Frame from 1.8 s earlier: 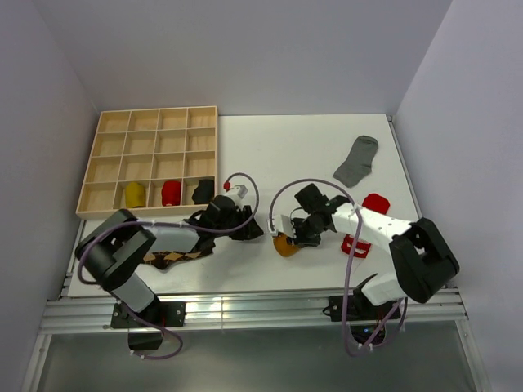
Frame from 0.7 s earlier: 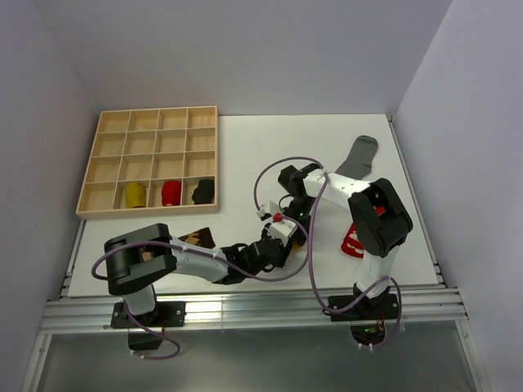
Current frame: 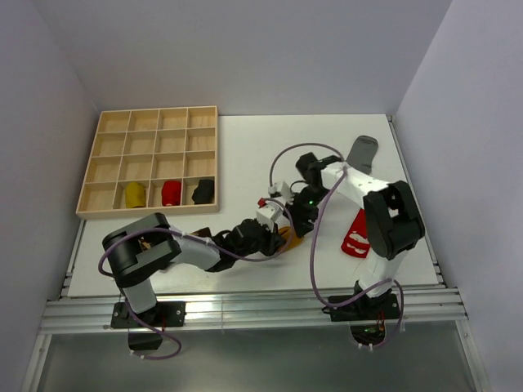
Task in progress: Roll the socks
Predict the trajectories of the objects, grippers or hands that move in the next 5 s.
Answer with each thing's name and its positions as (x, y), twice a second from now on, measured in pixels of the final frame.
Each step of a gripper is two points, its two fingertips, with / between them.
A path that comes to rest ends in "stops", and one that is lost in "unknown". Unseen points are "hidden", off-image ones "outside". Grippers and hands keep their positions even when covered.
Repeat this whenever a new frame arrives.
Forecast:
robot's left gripper: (284, 239)/(284, 240) (283, 235)/(284, 236) (288, 233)/(288, 233) (288, 232)/(288, 232) (287, 232)/(288, 232) (277, 229)/(282, 230) (252, 221)/(260, 224) (274, 231)/(286, 240) (281, 229)/(293, 241) (287, 229)/(298, 242) (292, 228)/(298, 236)
robot's right gripper: (298, 236)/(300, 226) (314, 230)/(318, 214) (309, 246)/(309, 225) (307, 242)/(306, 222) (303, 236)/(301, 221) (301, 231)/(300, 226) (301, 231)/(300, 226) (301, 231)/(300, 227) (303, 234)/(302, 229) stops

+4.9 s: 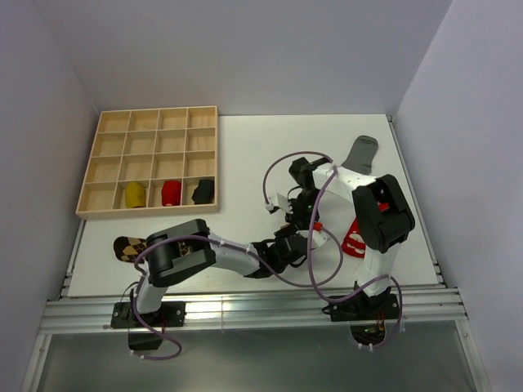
mustard orange sock: (290, 229) hidden hidden (260, 184) hidden hidden hidden (141, 167) stops
robot's left gripper: (291, 227)/(299, 238) (294, 229)/(298, 234) (289, 225)/(293, 229) (252, 186)/(257, 188) (173, 146)/(179, 144) (119, 149)/(124, 147) (134, 160)/(140, 159) (139, 167)/(144, 166) (141, 171)/(146, 169) (138, 174)/(148, 169) (131, 176)/(147, 168)
robot's right gripper: (304, 234)/(303, 230) (306, 235)/(304, 226) (315, 203)/(317, 193) (329, 181)/(336, 172) (329, 174)/(338, 165) (329, 171)/(338, 163) (329, 171)/(338, 163) (329, 176)/(338, 168) stops

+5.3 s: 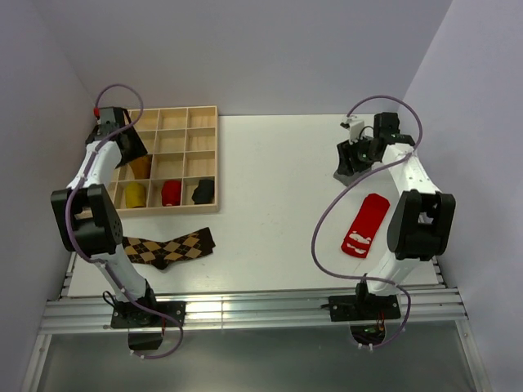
gray sock: (356, 162) (356, 162) (349, 168) (330, 190) (310, 214) (309, 213) stops
robot's left gripper: (125, 163)/(141, 155) (166, 129)/(184, 123) (200, 144)/(218, 141) (202, 155)/(220, 152) (202, 161)/(220, 158) (203, 164)/(221, 162) (202, 162)/(220, 159) (202, 161)/(221, 159) (205, 163)/(223, 161) (215, 168)/(231, 168) (249, 190)/(262, 198)
robot's right gripper: (338, 172)/(349, 166) (357, 155)/(364, 153) (346, 175)/(351, 172) (328, 201)/(332, 195) (311, 225)/(314, 218) (308, 205)/(314, 193) (312, 233)/(316, 221) (306, 238)/(310, 226) (307, 244)/(309, 234) (302, 240)/(303, 238) (307, 240)/(307, 239)

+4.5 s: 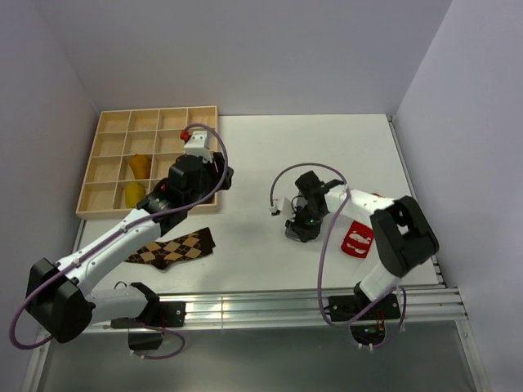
robot's left gripper: (216, 169)/(232, 169) (254, 195)/(266, 203) (287, 223)/(297, 236) (297, 221)/(305, 234) (300, 221)/(305, 228) (303, 224)/(306, 229) (306, 224)/(306, 224) (298, 220)/(298, 220) (297, 227)/(297, 227) stops
robot's right gripper: (302, 240)/(303, 238) (307, 239)/(307, 238) (312, 238)/(312, 237) (314, 237)/(315, 236) (315, 237)/(316, 236) (314, 234)/(317, 234) (319, 211)/(325, 209) (342, 207)/(349, 202) (322, 232)/(325, 222) (309, 243)/(309, 232) (310, 244)/(310, 235)

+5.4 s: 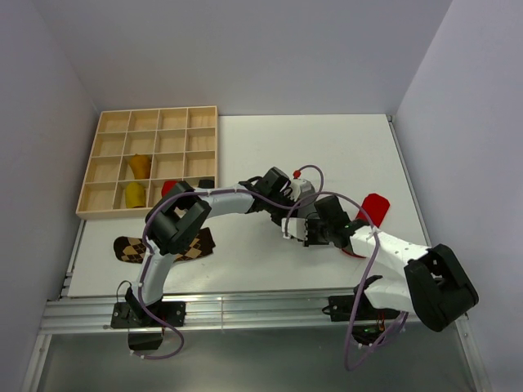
gray sock: (304, 209) (303, 215) (304, 220) (306, 220) (306, 220) (306, 220) (302, 220) (299, 224) stops
robot's left gripper: (297, 232)/(297, 232) (282, 229)/(287, 231) (273, 210)/(281, 213) (296, 221)/(305, 231) (302, 232)/(309, 241) (303, 235)/(303, 235) (294, 237)/(294, 237) (292, 241)/(292, 241) (292, 241)/(292, 241) (290, 241)/(294, 240) (274, 225)/(281, 223)
robot's right gripper: (309, 233)/(309, 232) (306, 236)/(306, 236) (313, 238)/(313, 238) (312, 240)/(312, 240) (314, 238)/(314, 238) (313, 238)/(314, 237) (324, 216)/(329, 210) (316, 239)/(318, 226) (306, 252)/(305, 238) (303, 243)/(303, 242) (309, 245)/(309, 244)

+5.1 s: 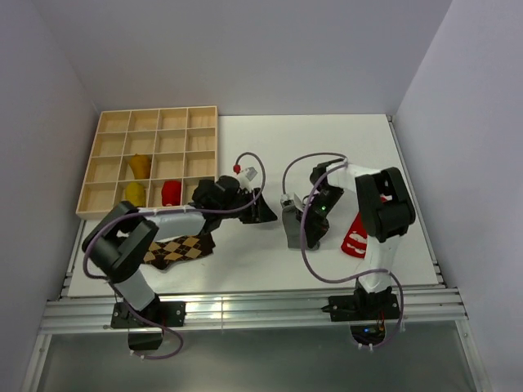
robot's left gripper: (269, 218)/(277, 218) (293, 228)/(302, 236) (293, 231)/(300, 242) (300, 236)/(301, 237) (301, 240)/(301, 240) (300, 244)/(300, 244) (296, 242)/(296, 242) (296, 242)/(296, 242) (294, 241)/(295, 241) (280, 233)/(286, 231) (271, 216)/(280, 218)
robot's right gripper: (309, 246)/(309, 246) (303, 243)/(303, 243) (307, 242)/(307, 242) (309, 242)/(310, 241) (319, 216)/(322, 214) (331, 218)/(335, 212) (315, 249)/(316, 232) (307, 252)/(306, 235) (305, 238)/(305, 235) (306, 241)/(306, 239) (306, 241)/(306, 239)

